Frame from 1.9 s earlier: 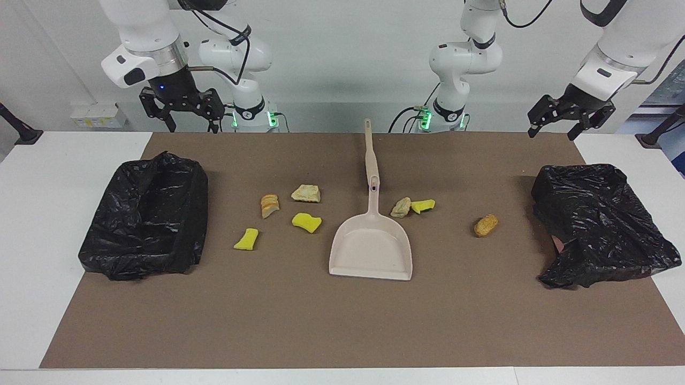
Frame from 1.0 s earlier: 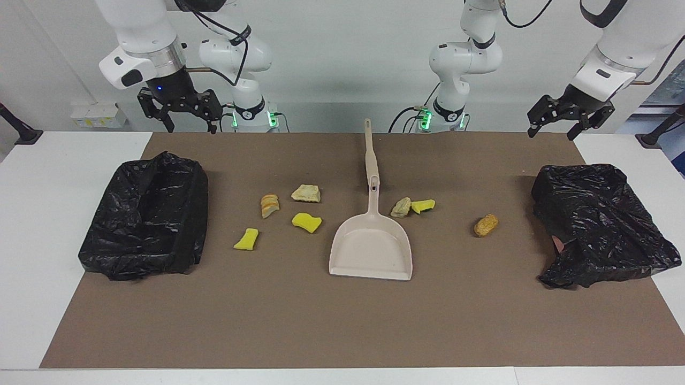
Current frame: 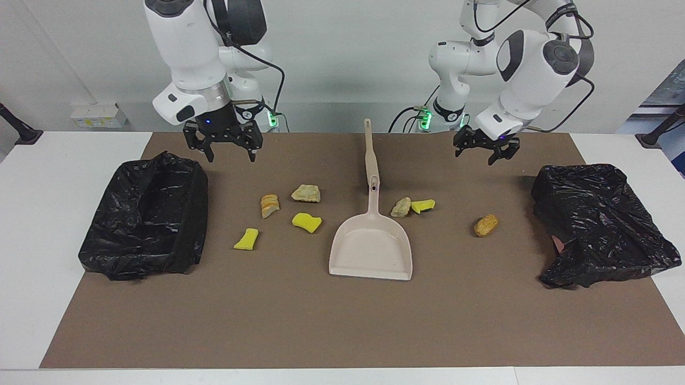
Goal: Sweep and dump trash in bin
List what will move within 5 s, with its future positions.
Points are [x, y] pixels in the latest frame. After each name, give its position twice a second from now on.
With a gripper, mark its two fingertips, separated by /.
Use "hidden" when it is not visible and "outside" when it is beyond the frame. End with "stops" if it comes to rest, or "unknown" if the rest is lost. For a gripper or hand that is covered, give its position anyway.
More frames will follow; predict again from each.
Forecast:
beige dustpan: [370, 240] [370, 240] [370, 240] [370, 240] [370, 240] [370, 240] [369, 243] [374, 251] [374, 248] [359, 229] [352, 212]
beige hand brush: [371, 156] [371, 156] [371, 156] hidden hidden hidden [401, 152] [441, 162] [482, 183] [509, 200] [501, 204]
robot's left gripper: [459, 155]/[489, 163] [413, 151]/[441, 158] [370, 146]/[395, 151] [355, 144]/[380, 147] [364, 147]/[374, 148] [371, 147]/[377, 147] [396, 135]/[403, 136] [433, 143]/[440, 143] [472, 166]/[480, 165] [504, 185]/[512, 185] [494, 188]/[502, 188]
robot's right gripper: [213, 159]/[251, 159] [283, 179]/[318, 180] [333, 193]/[364, 195] [355, 199]/[384, 199] [360, 202]/[384, 202] [362, 202]/[382, 202] [365, 204]/[375, 204] [353, 211]/[362, 209] [333, 219]/[340, 212] [319, 220]/[321, 211] [315, 215]/[314, 206]

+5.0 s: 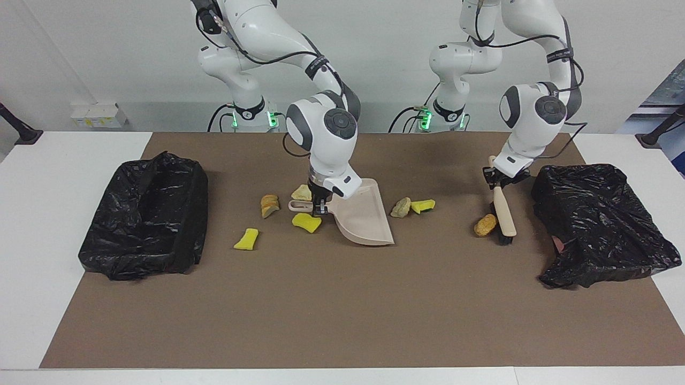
beige dustpan: [352, 212] [349, 210] [348, 213] [348, 213] [348, 213] [347, 217] [323, 223] [258, 214] [178, 196] [134, 184] [124, 186]
beige hand brush: [501, 204] [468, 203] [428, 194] [388, 193] [375, 193] [405, 196] [398, 184] [378, 166] [373, 159] stops
small bread piece: [401, 207] [401, 207] [393, 207] [358, 212] [342, 214] [339, 216] [312, 221] [248, 214] [168, 195] [124, 182] [122, 185]
yellow sponge piece: [423, 205] [423, 205] [412, 204] [371, 204] [352, 203] [350, 206] [325, 210] [262, 200] [182, 179] [138, 167] [137, 171]
golden brown nugget: [486, 225] [462, 228] [423, 220] [374, 223] [356, 225] [358, 225] [334, 231] [271, 224] [190, 205] [145, 194] [144, 200]
robot's left gripper: [493, 188]/[500, 188] [456, 186]/[463, 186] [415, 180]/[422, 179] [372, 179]/[379, 179] [362, 179]/[369, 178] [396, 182]/[403, 181] [387, 168]/[394, 167] [366, 151]/[373, 150] [360, 153]/[380, 150] [389, 174]/[414, 171] [430, 204]/[458, 202]
robot's right gripper: [315, 215]/[314, 206] [312, 211]/[312, 202] [312, 210]/[312, 202] [313, 210]/[314, 201] [313, 210]/[314, 202] [312, 212]/[312, 203] [282, 213]/[284, 204] [204, 208]/[208, 198] [125, 188]/[130, 178] [73, 170]/[79, 161] [67, 166]/[73, 158]

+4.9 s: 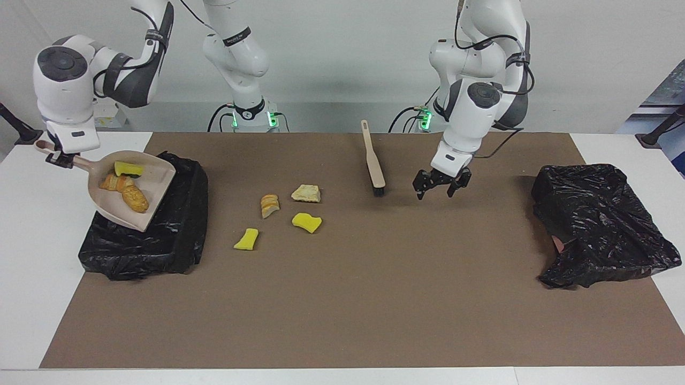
beige dustpan: [122, 186] [126, 183] [112, 168] [143, 176] [207, 204] [274, 234] [341, 258] [377, 267] [385, 267] stops
small bread piece: [112, 183] [150, 190] [168, 197] stops
yellow sponge piece: [128, 169] [161, 175] [168, 180] hidden [165, 179] stops
golden brown nugget: [134, 198] [169, 207] [175, 207] stops
robot's left gripper: [421, 198]/[448, 196] [467, 205]/[498, 205] [517, 185]/[551, 185] [524, 173]/[557, 173] [519, 152]/[555, 153] [518, 149]/[554, 151] [516, 147]/[552, 149] [514, 147]/[550, 149] [511, 147]/[546, 149] [507, 157]/[542, 159] [468, 180]/[503, 184]
robot's right gripper: [66, 165]/[73, 157] [77, 164]/[81, 155] [50, 133]/[57, 124] [91, 134]/[101, 128] [160, 156]/[172, 152] [254, 187]/[266, 186] [335, 209]/[346, 209] [374, 225]/[384, 225] [375, 225]/[388, 225] [366, 209]/[396, 207] [361, 161]/[389, 158]

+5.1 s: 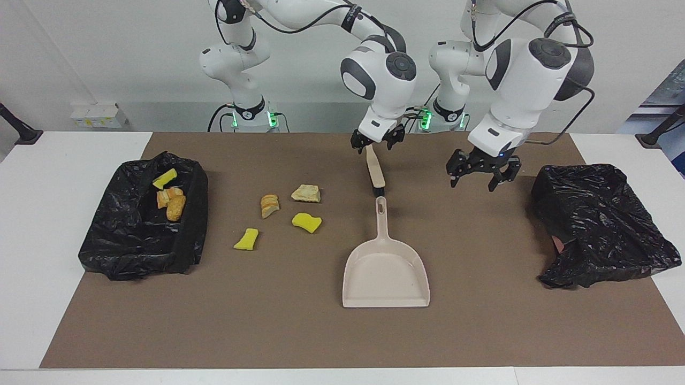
beige dustpan: [385, 266] [385, 266] [385, 266] [391, 268] [396, 271] [420, 266] [429, 258] [424, 242] [409, 226] [388, 212] [376, 206]
beige hand brush: [372, 158] [372, 158] [372, 158] [373, 158] [374, 158] [347, 155] [306, 161] [266, 174] [258, 181] [284, 180] [308, 183]
striped croissant piece: [270, 205] [270, 205] [270, 205] [270, 205] [270, 205] [270, 205] [270, 205] [270, 205] [271, 205] [287, 205] [314, 207]
pale bread chunk: [306, 194] [306, 194] [306, 194] [306, 194] [306, 194] [306, 194] [306, 194] [306, 194] [306, 194] [308, 193] [329, 190]
yellow sponge piece: [306, 222] [306, 222] [306, 222] [306, 222] [306, 222] [306, 222] [306, 222] [306, 222] [306, 222] [307, 223] [320, 225]
robot's left gripper: [457, 184]/[492, 188] [397, 209]/[430, 211] [372, 220]/[402, 222] [377, 227]/[393, 228] [393, 228]/[403, 229] [433, 220]/[444, 224] [454, 216]/[463, 222] [459, 215]/[465, 224] [443, 212]/[445, 221] [420, 198]/[422, 206] [406, 192]/[409, 200]
robot's right gripper: [360, 154]/[388, 150] [358, 141]/[383, 136] [352, 137]/[375, 133] [355, 135]/[376, 132] [362, 135]/[369, 134] [351, 128]/[358, 128] [305, 130]/[313, 132] [277, 143]/[284, 145] [270, 149]/[277, 152] [291, 148]/[298, 150] [311, 151]/[318, 152]

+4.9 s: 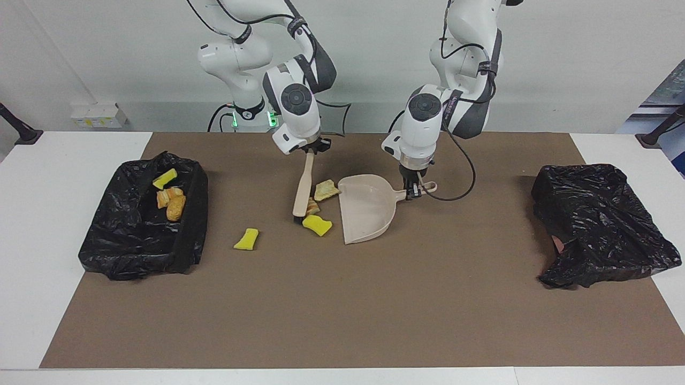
beige dustpan: [376, 206] [376, 206] [376, 207] [376, 209] [375, 211] [373, 212] [371, 211] [369, 209] [367, 207] [371, 209] [388, 218]
beige hand brush: [305, 183] [336, 181] [343, 186] [296, 207] [245, 226] [226, 224] [268, 217] [323, 199] [341, 190] [328, 180] [321, 170]
striped croissant piece: [310, 206] [339, 209] [327, 210] [327, 210] [327, 210] [327, 210] [329, 209] [344, 201] [363, 197] [360, 202] [378, 210]
pale bread chunk: [326, 190] [346, 189] [361, 193] [360, 195] [359, 197] [358, 200] [356, 200] [360, 196] [374, 193] [377, 197] [394, 204]
yellow sponge piece: [317, 225] [346, 229] [348, 229] [350, 231] [353, 234] [356, 238] [356, 238] [356, 234] [370, 218] [373, 221] [391, 230]
yellow sponge piece: [246, 240] [246, 240] [246, 240] [246, 240] [246, 240] [249, 238] [280, 226] [335, 208] [354, 201] [346, 205] [363, 213]
robot's left gripper: [407, 192]/[409, 200] [406, 192]/[408, 200] [406, 193]/[409, 201] [407, 194]/[410, 201] [407, 194]/[410, 201] [405, 193]/[409, 200] [402, 190]/[407, 197] [401, 189]/[405, 196] [398, 189]/[401, 196] [401, 192]/[404, 199] [421, 201]/[424, 208]
robot's right gripper: [307, 152]/[314, 153] [335, 147]/[343, 147] [345, 147]/[353, 147] [315, 160]/[323, 161] [249, 187]/[257, 189] [230, 187]/[238, 188] [267, 180]/[275, 180] [311, 167]/[318, 166] [328, 160]/[335, 158] [314, 144]/[322, 143] [311, 134]/[319, 134]

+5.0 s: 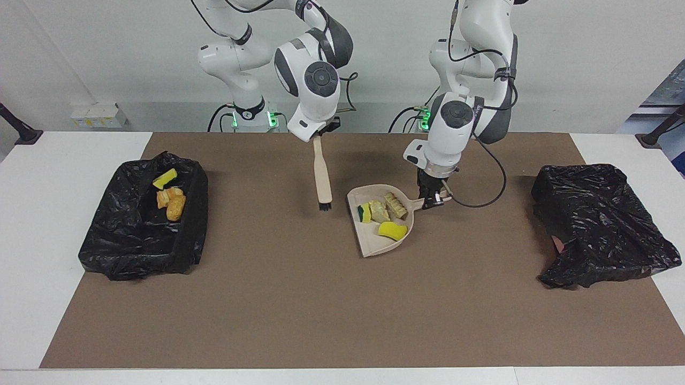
beige dustpan: [389, 218] [423, 226] [478, 227] [530, 212] [582, 198] [615, 195] [639, 195] [652, 189] [654, 183] [628, 194] [577, 214]
beige hand brush: [321, 170] [350, 158] [367, 159] stops
striped croissant piece: [379, 211] [414, 218] [467, 219] [520, 206] [571, 192] [601, 189] [605, 195] [598, 206] [595, 210] [595, 210] hidden
pale bread chunk: [395, 204] [431, 212] [484, 214] [537, 200] [588, 186] [619, 183] [622, 190] [614, 202] [610, 208] hidden hidden
yellow sponge piece: [392, 230] [429, 241] [484, 244] [538, 229] [591, 213] [623, 209] [635, 217] [626, 231] [619, 236] stops
yellow sponge piece: [364, 213] [398, 219] [451, 219] [505, 202] [555, 189] [582, 188] [587, 204] [584, 212] [581, 214] [581, 214] hidden
robot's left gripper: [422, 201]/[426, 209] [463, 208]/[467, 216] [517, 210]/[522, 219] [573, 197]/[580, 206] [626, 178]/[633, 186] [666, 170]/[673, 178] outside outside outside [673, 151]/outside [597, 167]/[610, 172]
robot's right gripper: [312, 135]/[320, 134] [345, 128]/[352, 128] [361, 130]/[368, 130] [361, 133]/[371, 132] [358, 138]/[379, 138] [331, 164]/[358, 167] [297, 178]/[325, 184] [239, 157]/[271, 164] [186, 124]/[221, 132] [175, 125]/[213, 132] [184, 125]/[222, 131]

